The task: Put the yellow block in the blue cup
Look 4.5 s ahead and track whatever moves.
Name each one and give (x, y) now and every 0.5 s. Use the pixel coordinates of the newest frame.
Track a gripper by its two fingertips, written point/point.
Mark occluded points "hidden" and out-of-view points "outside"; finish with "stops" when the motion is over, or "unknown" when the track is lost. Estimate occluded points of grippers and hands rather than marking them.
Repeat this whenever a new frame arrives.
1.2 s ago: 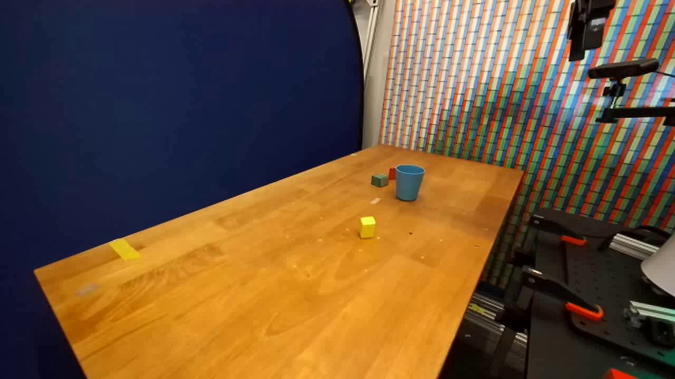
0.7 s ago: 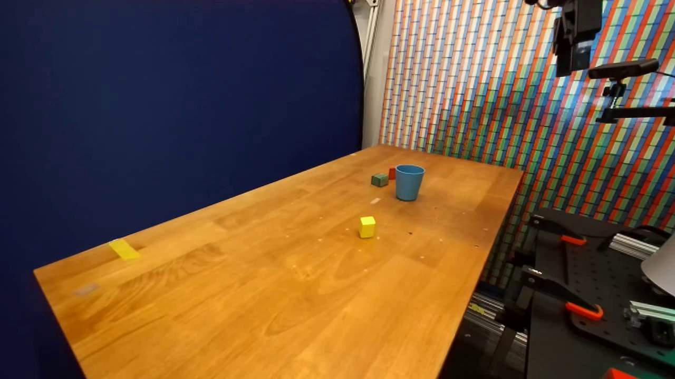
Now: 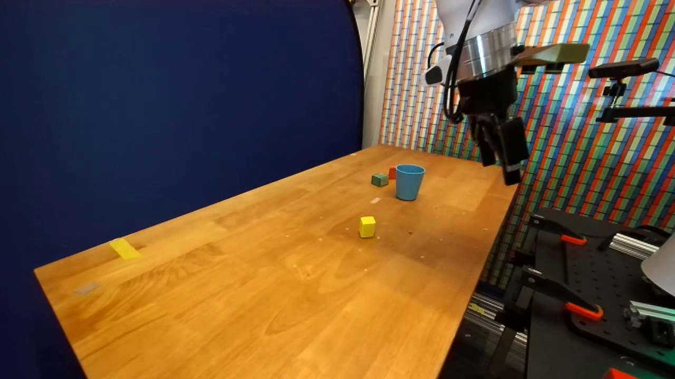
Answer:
yellow block: (367, 227) (367, 227) (367, 227) (366, 227) (375, 200) (392, 165) (409, 145) (411, 153) hidden hidden
gripper: (488, 165)/(510, 182) (409, 191)/(421, 209) (373, 202)/(380, 216) (367, 218)/(373, 231) (371, 217)/(373, 222) (398, 163)/(398, 167) (417, 146)/(415, 149) (416, 156)/(414, 159) (414, 149)/(409, 155) unknown

